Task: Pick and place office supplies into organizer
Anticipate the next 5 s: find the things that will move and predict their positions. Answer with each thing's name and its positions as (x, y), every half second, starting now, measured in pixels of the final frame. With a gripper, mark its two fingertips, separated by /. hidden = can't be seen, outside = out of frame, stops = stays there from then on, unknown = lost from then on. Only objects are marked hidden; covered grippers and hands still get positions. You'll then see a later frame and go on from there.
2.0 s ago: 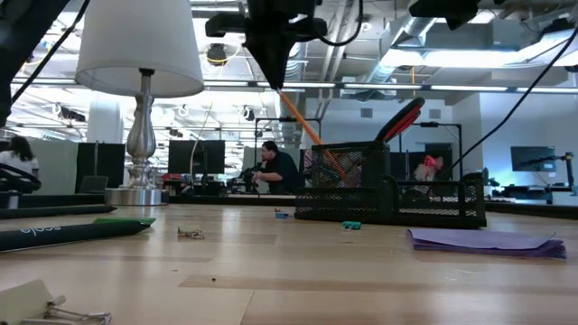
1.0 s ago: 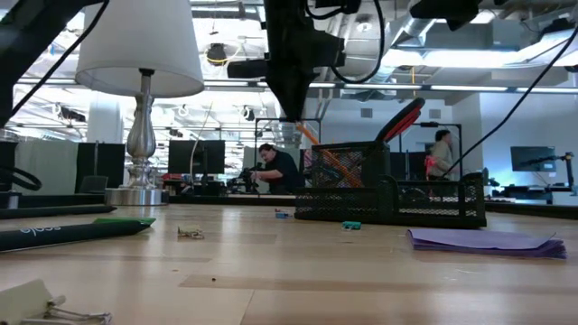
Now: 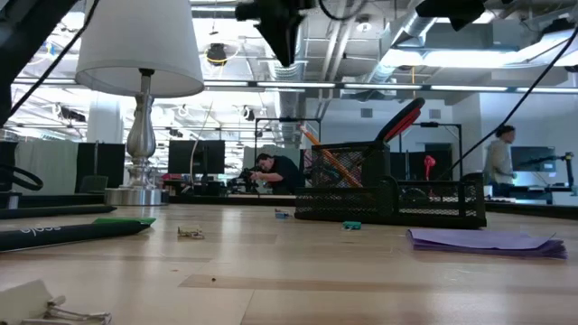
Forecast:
robot's left gripper: (286, 64)/(283, 66) outside outside (206, 26)/(207, 23) (155, 77)/(155, 74) (118, 84)/(121, 83) (74, 116)/(78, 115) (87, 98)/(91, 97) (74, 100)/(80, 98) (80, 132)/(85, 130) (84, 174)/(92, 173)
robot's right gripper: outside/(420, 11) outside/(425, 3) outside/(370, 3) outside outside stops

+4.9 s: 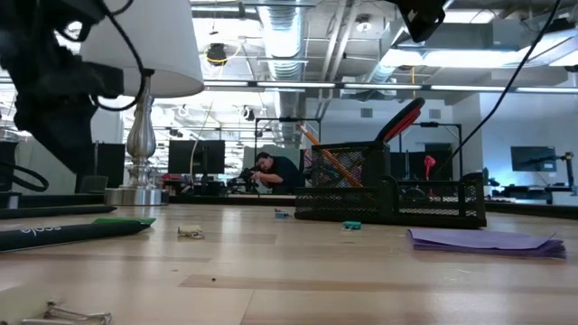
black pen: (52, 211) (52, 211) (52, 211) (55, 211) (66, 209) (86, 209) (131, 214) stops
robot's left gripper: (81, 171)/(89, 168) (87, 205)/(97, 206) (95, 211)/(108, 213) (97, 216)/(111, 216) (107, 215)/(109, 215) (155, 193)/(155, 192) (204, 141)/(204, 141) (161, 195)/(165, 190) (140, 170)/(142, 163) (74, 181)/(78, 176) (79, 222)/(81, 223)

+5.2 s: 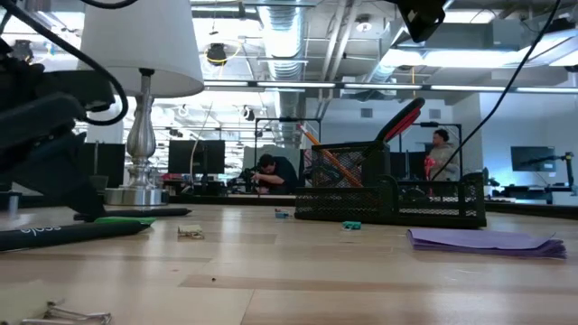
black pen: (133, 214) (133, 214) (144, 213) (164, 213) stops
robot's left gripper: (93, 213)/(97, 213) (79, 223)/(83, 223) (89, 229)/(90, 229) (113, 207)/(113, 207) (109, 210)/(110, 211) (113, 204)/(118, 207) (114, 203)/(119, 206) (113, 204)/(117, 207) (109, 217)/(115, 220) stops
robot's right gripper: outside outside outside outside outside outside outside (322, 7)/(320, 22) (227, 127)/(226, 130) (208, 197)/(205, 193) (216, 209)/(212, 207)

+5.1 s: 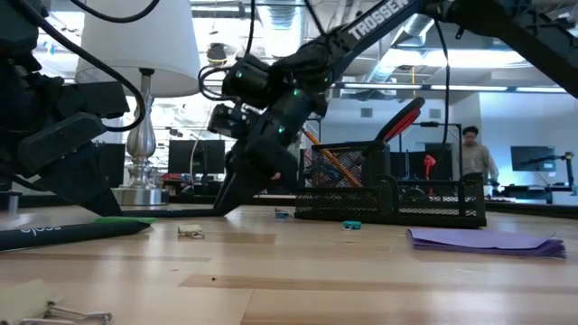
black pen: (164, 213) (166, 213) (168, 213) (169, 212) (205, 213) stops
robot's left gripper: (107, 219)/(113, 221) (108, 219)/(115, 221) (110, 222)/(110, 223) (120, 216)/(120, 216) (146, 188)/(146, 188) (122, 190)/(122, 190) (107, 179)/(108, 181) (101, 179)/(107, 184) stops
robot's right gripper: (215, 214)/(211, 212) (214, 222)/(211, 220) (213, 221)/(212, 220) (204, 212)/(204, 211) (189, 175)/(189, 175) (215, 189)/(215, 189) (203, 186)/(199, 184) (168, 194)/(160, 187) (168, 218)/(165, 213) (173, 241)/(171, 239) (162, 228)/(162, 228)

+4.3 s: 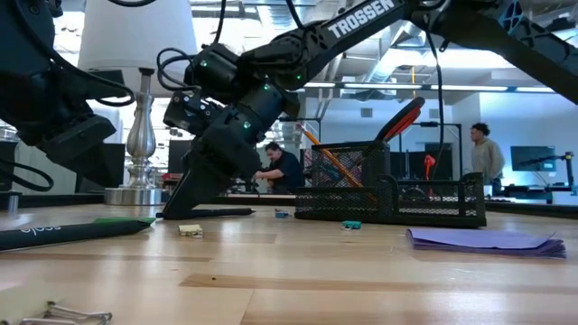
black pen: (205, 213) (205, 213) (204, 213) (216, 211) stops
robot's right gripper: (171, 241)/(168, 237) (172, 240)/(171, 240) (151, 217)/(152, 217) (162, 203)/(162, 203) (169, 203)/(169, 203) (173, 215)/(168, 204) (172, 214)/(171, 203) (168, 214)/(167, 207) (173, 220)/(173, 214) (173, 217)/(173, 212) (167, 223)/(167, 223)

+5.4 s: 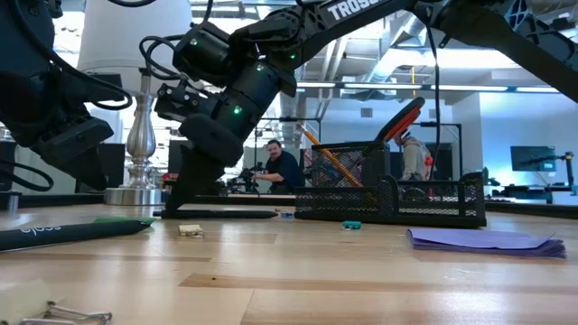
black pen: (216, 214) (214, 215) (214, 215) (214, 215) (215, 215) (215, 204) (245, 208) (275, 211) (276, 211) (284, 211) (284, 211)
robot's right gripper: (165, 210)/(166, 209) (153, 213)/(155, 209) (138, 211)/(141, 207) (150, 215)/(154, 213) (156, 216)/(158, 215) (152, 210)/(152, 210) (158, 199)/(158, 198) (229, 219)/(225, 209) (252, 211)/(247, 202) (281, 210)/(271, 202) (277, 208)/(269, 200)

